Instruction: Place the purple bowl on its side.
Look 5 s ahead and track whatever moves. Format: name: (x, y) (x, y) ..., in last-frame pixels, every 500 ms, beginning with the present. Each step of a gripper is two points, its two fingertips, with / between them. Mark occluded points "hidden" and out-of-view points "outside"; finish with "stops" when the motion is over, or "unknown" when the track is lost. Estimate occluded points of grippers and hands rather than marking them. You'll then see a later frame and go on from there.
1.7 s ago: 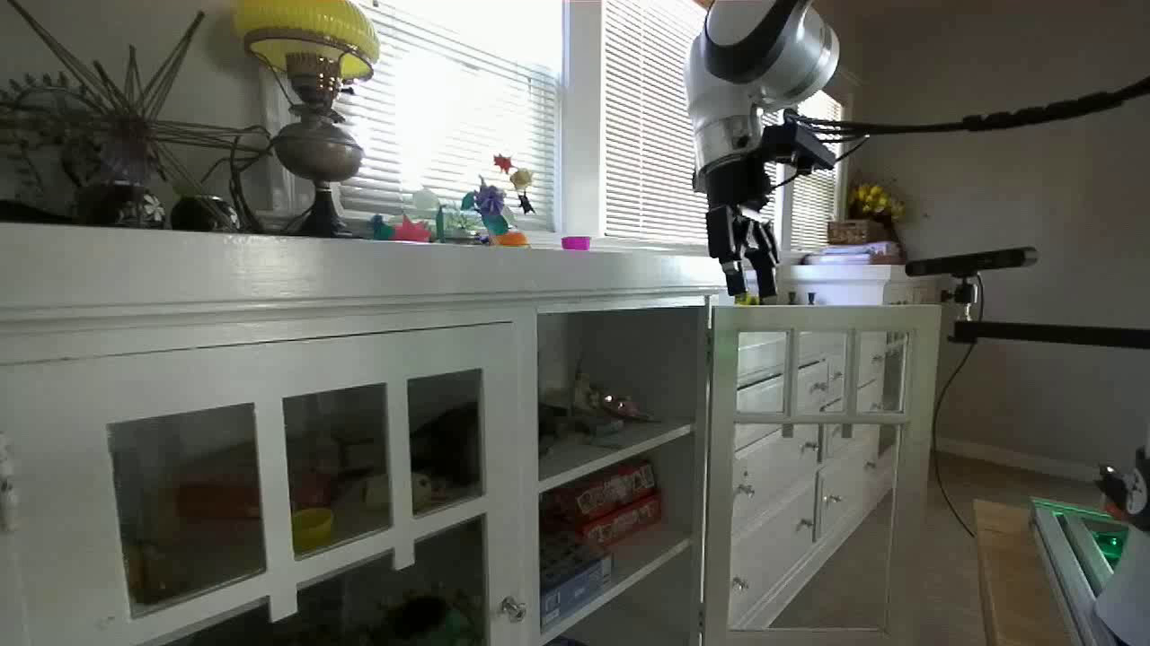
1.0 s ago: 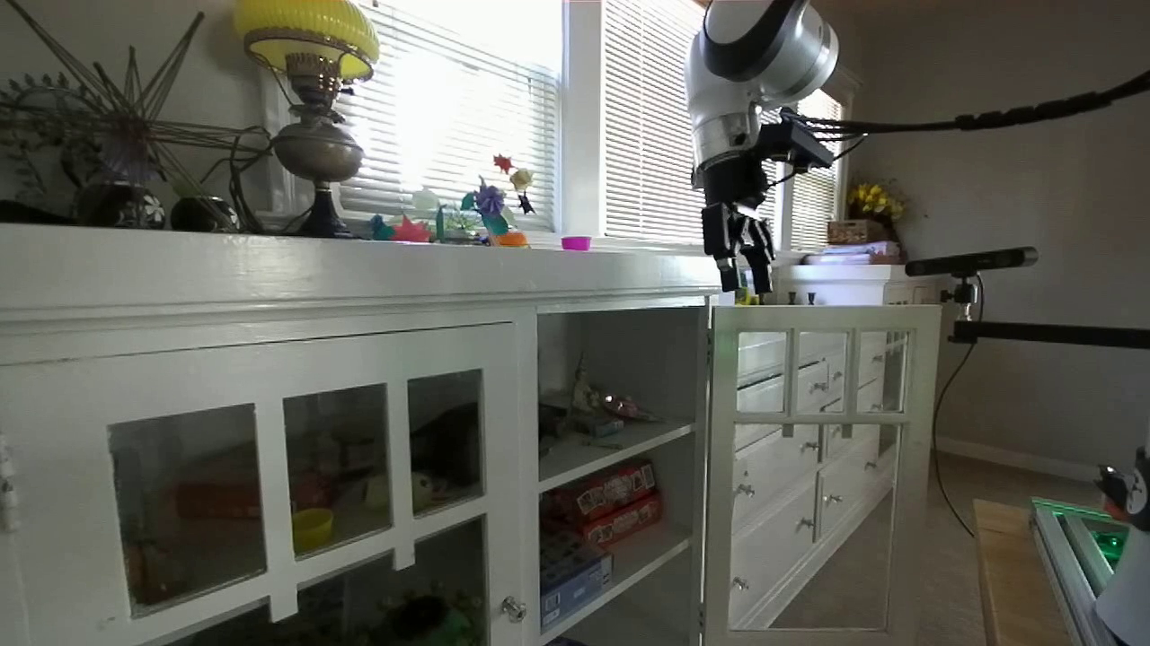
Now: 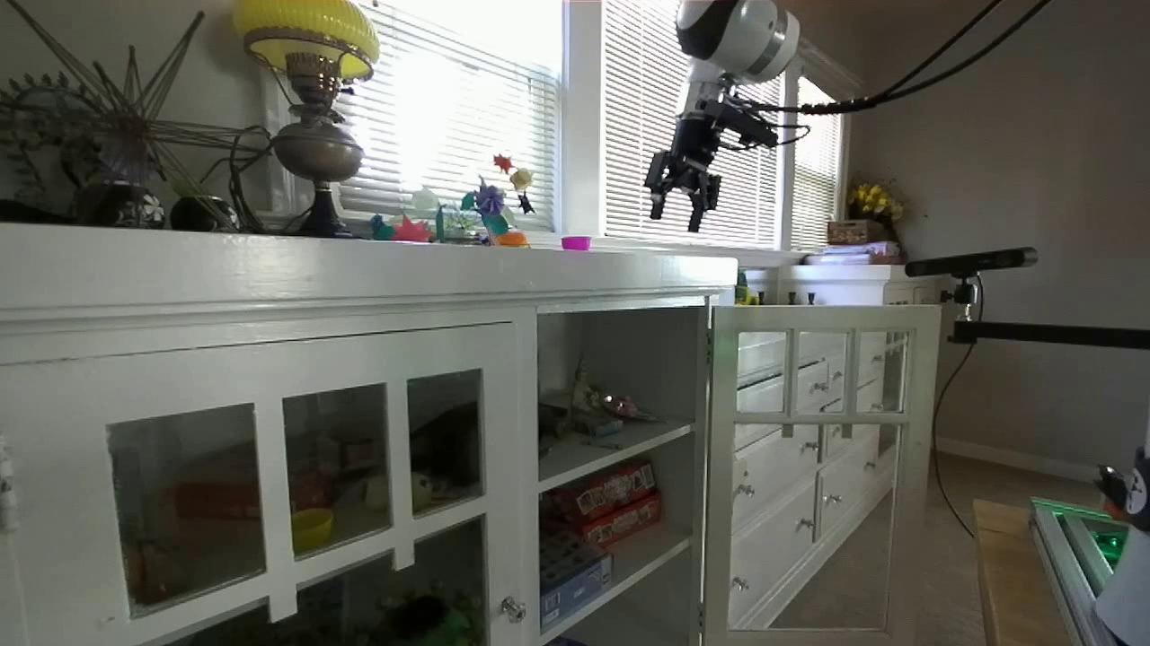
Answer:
small purple bowl: (575, 242) (575, 242) (575, 242) (575, 242) (575, 242) (575, 242) (576, 241) (578, 237) (577, 232) (583, 223) (600, 210)
gripper: (693, 232)/(658, 221) (688, 239)/(653, 229) (690, 229)/(657, 220) (671, 229)/(642, 220) (638, 226)/(611, 218) (618, 233)/(591, 224) (601, 243)/(584, 238) (590, 245)/(588, 244) (588, 242)/(586, 242) (589, 216)/(588, 215) (608, 198)/(607, 199)

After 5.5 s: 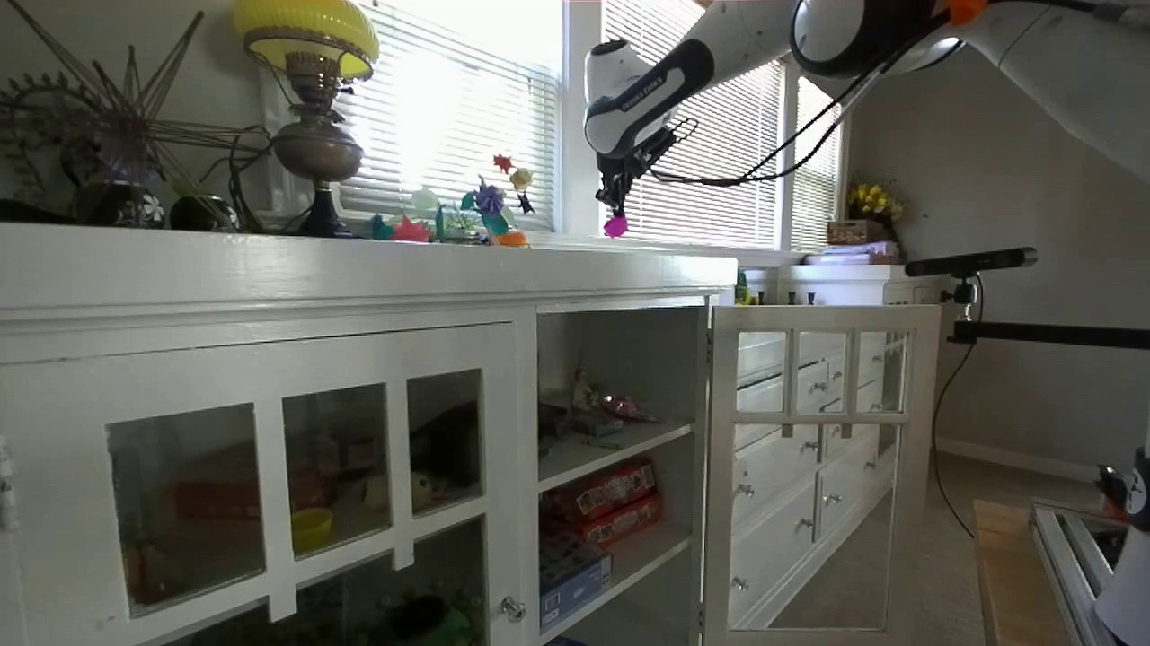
gripper: (620, 212)/(619, 213) (624, 216)/(624, 217) (622, 217)/(622, 218) (619, 221)/(619, 223) (616, 226)/(615, 227) (611, 227)/(610, 229) (607, 214)/(602, 233) (611, 195)/(600, 228) (624, 168)/(606, 197) (630, 162)/(609, 179) (651, 160)/(630, 159)

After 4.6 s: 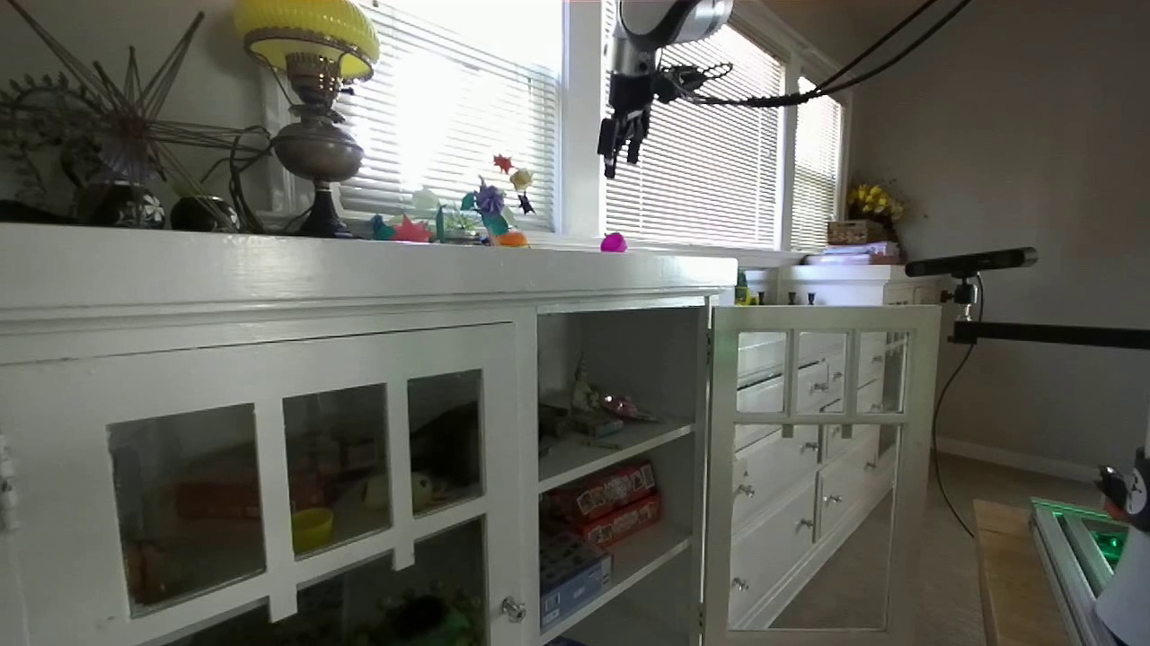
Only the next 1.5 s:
gripper: (632, 161)/(611, 175) (658, 159)/(637, 154) (671, 149)/(641, 141) (671, 149)/(640, 141)

